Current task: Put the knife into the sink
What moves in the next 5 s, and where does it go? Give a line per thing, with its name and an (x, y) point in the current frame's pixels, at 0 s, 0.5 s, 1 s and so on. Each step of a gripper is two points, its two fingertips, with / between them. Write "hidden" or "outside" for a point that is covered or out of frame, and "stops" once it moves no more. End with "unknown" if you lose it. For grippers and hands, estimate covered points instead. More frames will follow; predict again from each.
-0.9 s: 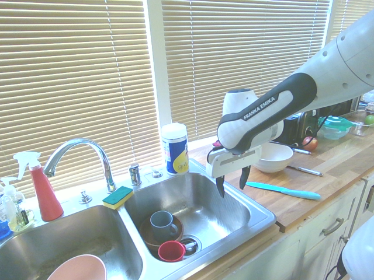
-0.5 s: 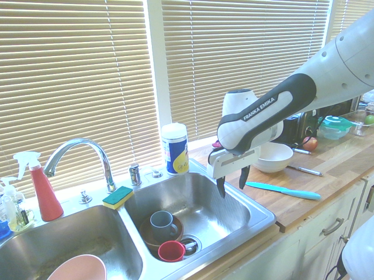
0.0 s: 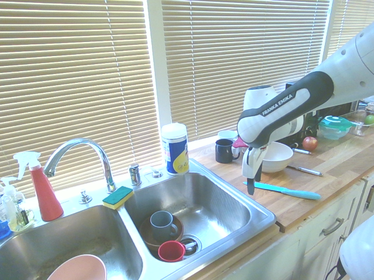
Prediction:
turquoise knife: (283, 190) (283, 190) (283, 190) (283, 190) (283, 190) (283, 191) (283, 191) (281, 184) (268, 167) (248, 155) (216, 164)
robot gripper: (251, 195)/(257, 181) (278, 193)/(281, 179) (285, 196)/(287, 182) (289, 200)/(291, 186) (288, 200)/(291, 188) (288, 198)/(291, 190) (288, 196)/(291, 190) (286, 189)/(289, 183) (271, 171)/(276, 165) (246, 159)/(253, 153) (210, 169)/(218, 163)

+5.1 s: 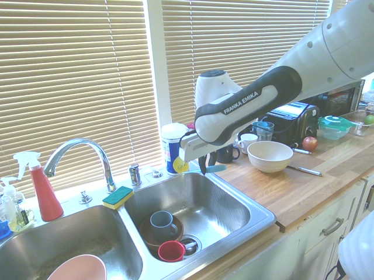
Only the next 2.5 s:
turquoise knife: (207, 170) (197, 206) (197, 225) (197, 235) (195, 240) (193, 237)
robot gripper: (204, 174)/(210, 169) (195, 210)/(202, 205) (196, 231)/(203, 225) (198, 244)/(206, 239) (196, 248)/(208, 242) (188, 238)/(206, 230)

